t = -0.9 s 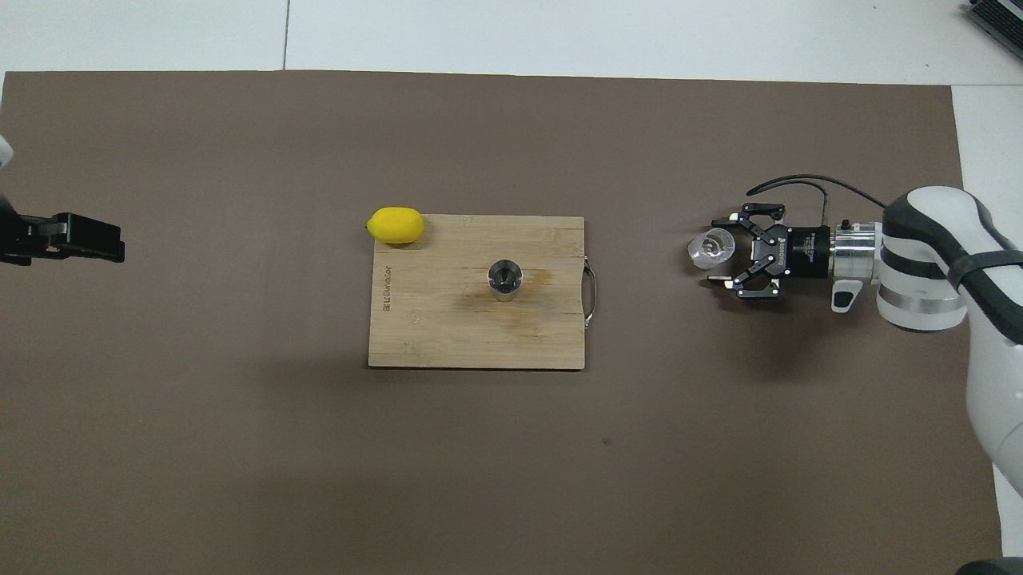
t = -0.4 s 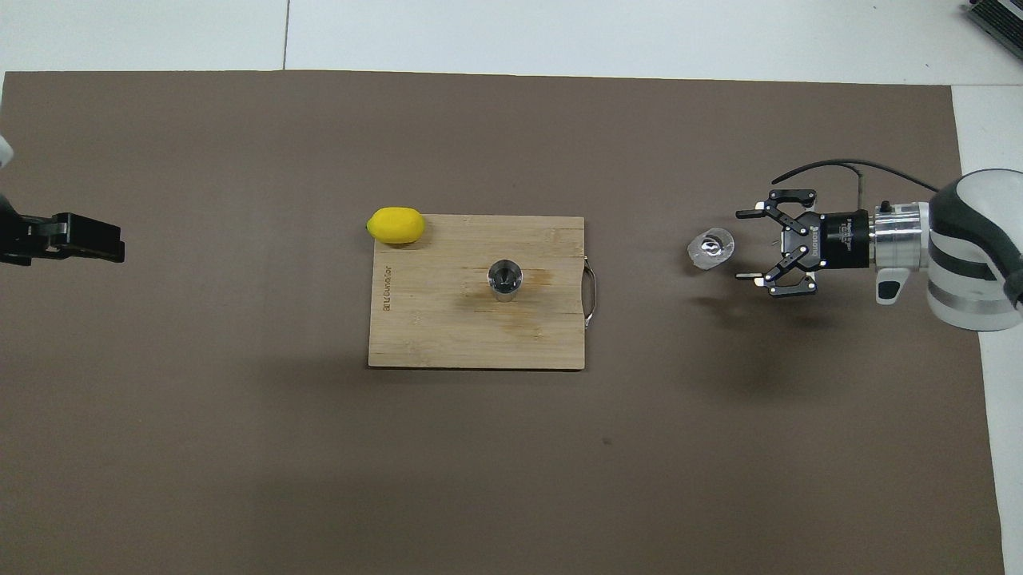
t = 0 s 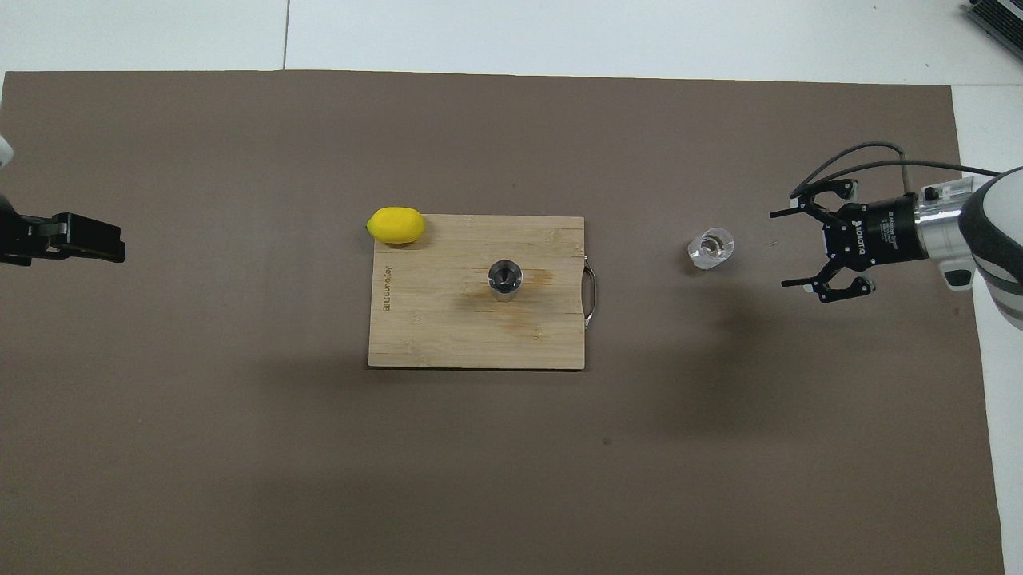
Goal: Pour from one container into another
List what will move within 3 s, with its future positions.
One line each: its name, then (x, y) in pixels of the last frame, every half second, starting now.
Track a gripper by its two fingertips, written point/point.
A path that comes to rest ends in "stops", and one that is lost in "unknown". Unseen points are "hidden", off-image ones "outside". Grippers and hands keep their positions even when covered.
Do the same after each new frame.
robot's right gripper: (780, 279)/(770, 217) (855, 266)/(810, 217) (914, 263)/(841, 235) (992, 269)/(901, 253) (981, 278)/(889, 265) (995, 281)/(902, 271) (993, 282)/(901, 272)

